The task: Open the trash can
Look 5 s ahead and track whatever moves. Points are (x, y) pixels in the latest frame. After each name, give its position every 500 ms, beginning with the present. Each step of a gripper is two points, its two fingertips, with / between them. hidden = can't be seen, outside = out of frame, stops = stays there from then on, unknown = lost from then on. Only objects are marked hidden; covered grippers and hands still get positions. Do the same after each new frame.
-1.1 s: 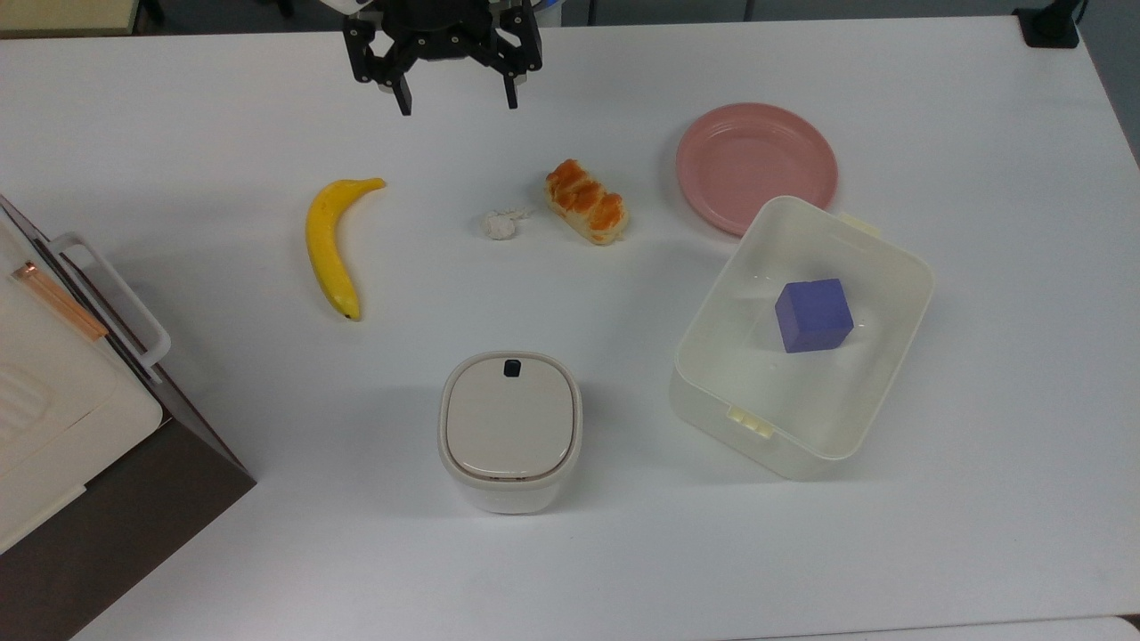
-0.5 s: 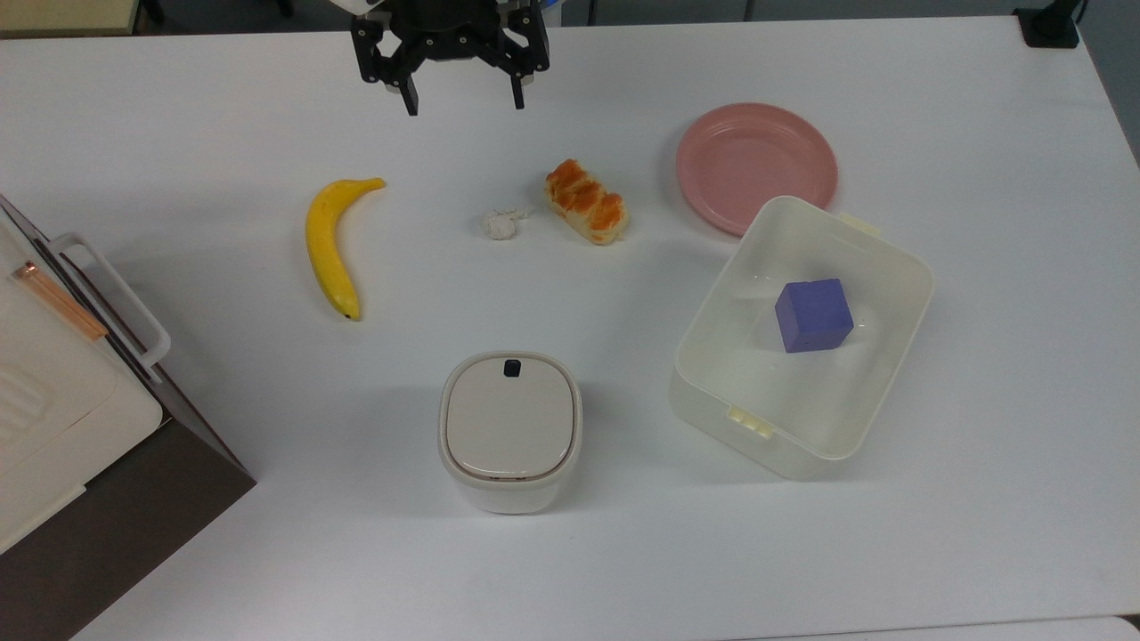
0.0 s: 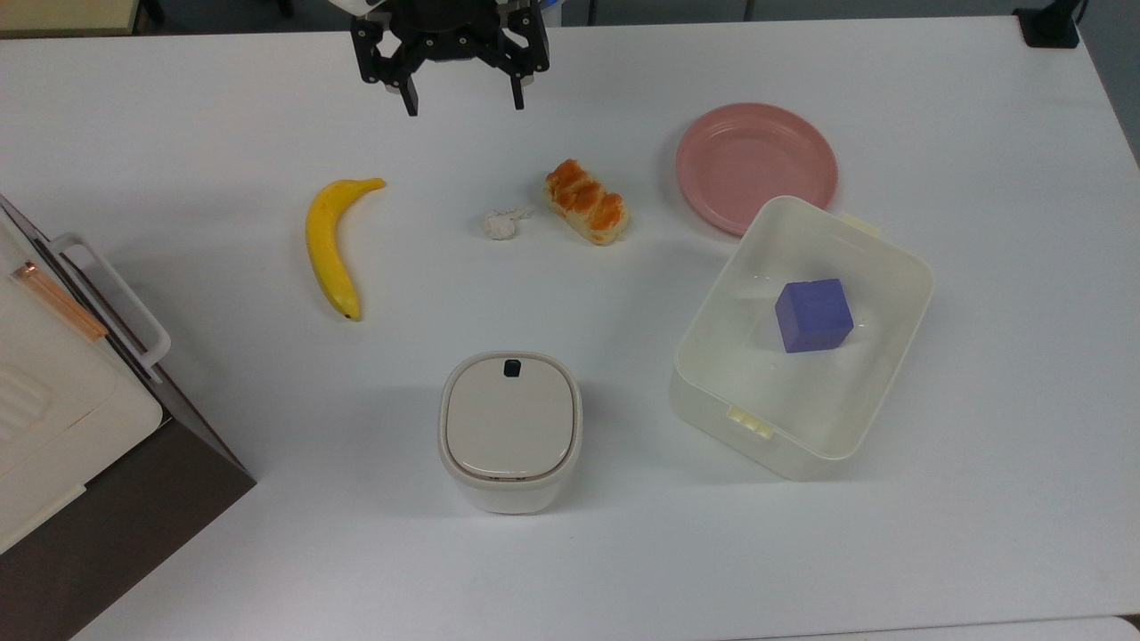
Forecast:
gripper: (420, 113)/(516, 106) (420, 114)/(516, 107) (420, 116)/(516, 109) (420, 116)/(516, 109) (419, 119)/(514, 112) (439, 126)/(495, 122) (468, 161)/(469, 161) (457, 264)/(458, 264) (456, 345)/(456, 345) (462, 369)/(463, 369) (489, 390)/(490, 390)

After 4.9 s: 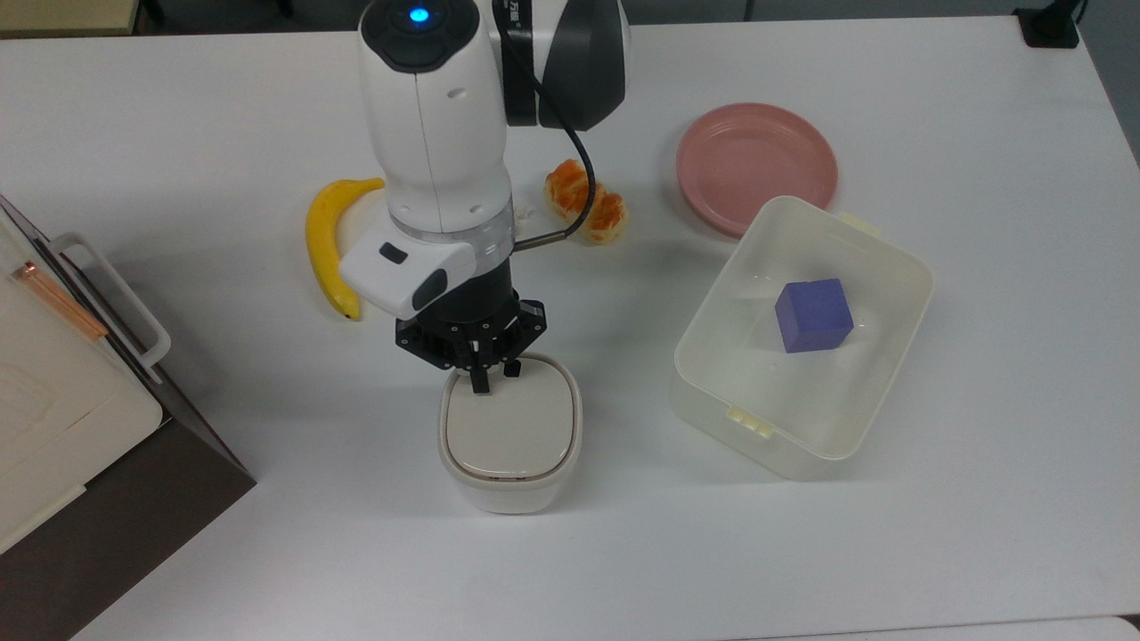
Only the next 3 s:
gripper: (484, 389)/(485, 389) (495, 391)/(496, 391) (480, 337)/(482, 337) (455, 241)/(468, 240) (419, 184)/(507, 176) (407, 147)/(505, 141) (398, 139)/(496, 139)

